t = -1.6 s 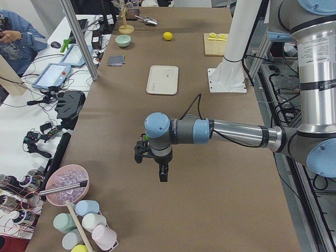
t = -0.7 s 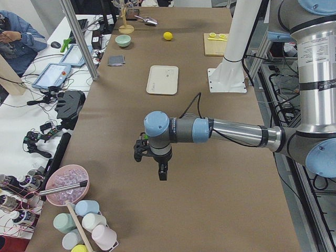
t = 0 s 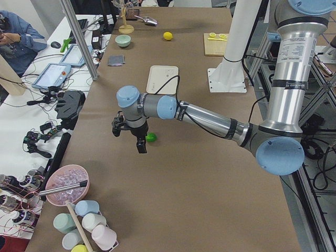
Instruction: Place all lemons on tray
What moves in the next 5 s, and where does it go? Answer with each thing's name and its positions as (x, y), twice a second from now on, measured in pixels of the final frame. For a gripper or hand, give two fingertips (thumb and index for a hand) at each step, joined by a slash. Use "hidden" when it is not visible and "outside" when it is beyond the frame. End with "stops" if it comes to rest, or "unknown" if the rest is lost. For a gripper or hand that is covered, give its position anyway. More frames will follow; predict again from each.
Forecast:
green lime: (151, 138) (151, 138) (151, 138) (151, 138) (151, 138) (151, 138) (150, 136) (147, 116) (146, 96) (149, 82) (153, 76)
hand on the right: (3, 34)/(1, 38) (3, 37)/(1, 42) (3, 39)/(1, 45) (2, 40)/(1, 46) (2, 41)/(1, 47) (2, 42)/(1, 49) (2, 43)/(1, 50) (2, 43)/(1, 52) (2, 43)/(2, 52) (2, 42)/(1, 51) (4, 51)/(5, 59)
robot's left gripper: (145, 153)/(146, 137) (138, 137)/(139, 124) (138, 135)/(139, 122) (145, 138)/(146, 126) (151, 141)/(151, 130) (151, 143)/(151, 132) (152, 139)/(152, 133) (152, 122)/(152, 116) (145, 99)/(145, 93) (149, 82)/(148, 77) (157, 78)/(155, 73)
robot's right gripper: (169, 4)/outside (167, 6)/(168, 2) (163, 16)/(167, 12) (160, 26)/(166, 22) (160, 31)/(165, 27) (162, 34)/(166, 30) (162, 37)/(167, 32) (163, 38)/(168, 33) (165, 39)/(169, 35) (166, 40)/(170, 36) (165, 41)/(167, 38)

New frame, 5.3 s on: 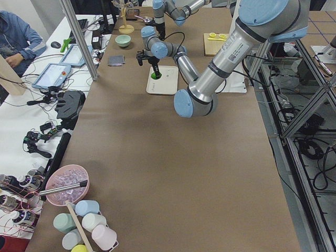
green lime: (156, 76) (157, 79) (157, 84) stops
hand on the right: (6, 59)/(8, 66) (8, 62)/(10, 68) (9, 62)/(11, 69) (9, 62)/(12, 69) (8, 58)/(10, 65) (5, 50)/(6, 56) (3, 41)/(2, 47) (2, 37)/(1, 42) (2, 35)/(1, 40) (2, 34)/(1, 39) (2, 33)/(1, 37)
robot's left gripper: (158, 78)/(156, 74) (159, 85)/(158, 81) (159, 87)/(158, 83) (157, 86)/(155, 78) (147, 89)/(146, 80) (139, 115)/(141, 104) (136, 137)/(139, 124) (138, 161)/(142, 145) (148, 174)/(152, 156) (158, 181)/(160, 162) (161, 194)/(163, 174)
robot's right gripper: (162, 46)/(164, 42) (163, 56)/(164, 52) (166, 63)/(166, 60) (164, 70)/(163, 67) (164, 71)/(164, 66) (156, 56)/(157, 51) (153, 35)/(153, 29) (153, 14)/(153, 8) (157, 7)/(157, 2) (161, 7)/(161, 3) (161, 6)/(161, 2)

